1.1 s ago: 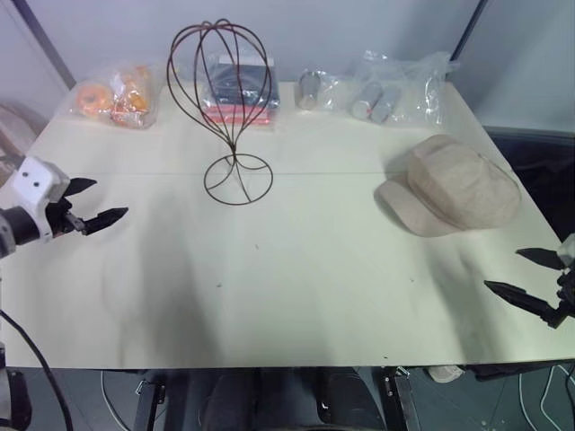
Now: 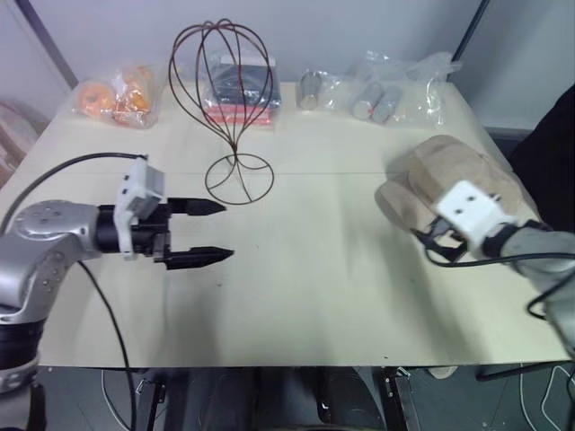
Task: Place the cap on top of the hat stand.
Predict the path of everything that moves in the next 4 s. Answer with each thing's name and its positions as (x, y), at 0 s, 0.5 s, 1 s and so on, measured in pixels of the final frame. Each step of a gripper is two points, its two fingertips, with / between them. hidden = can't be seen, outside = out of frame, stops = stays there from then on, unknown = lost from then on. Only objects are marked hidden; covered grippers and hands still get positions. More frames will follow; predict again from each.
beige cap: (454, 186) (454, 186) (454, 186) (454, 186) (351, 116) (248, 46) (180, 21) (194, 75) (199, 92)
left gripper: (226, 208)/(234, 252) (256, 201)/(262, 245) (255, 194)/(262, 238) (255, 191)/(263, 235) (189, 167)/(208, 204) (122, 142)/(153, 173) (85, 133)/(122, 160) (95, 127)/(132, 158) (126, 134)/(159, 166)
right gripper: (443, 203)/(411, 230) (422, 193)/(393, 219) (409, 184)/(390, 209) (399, 194)/(395, 201) (311, 124)/(310, 131) (223, 54)/(225, 60) (165, 49)/(168, 54) (190, 127)/(192, 132) (197, 125)/(200, 149)

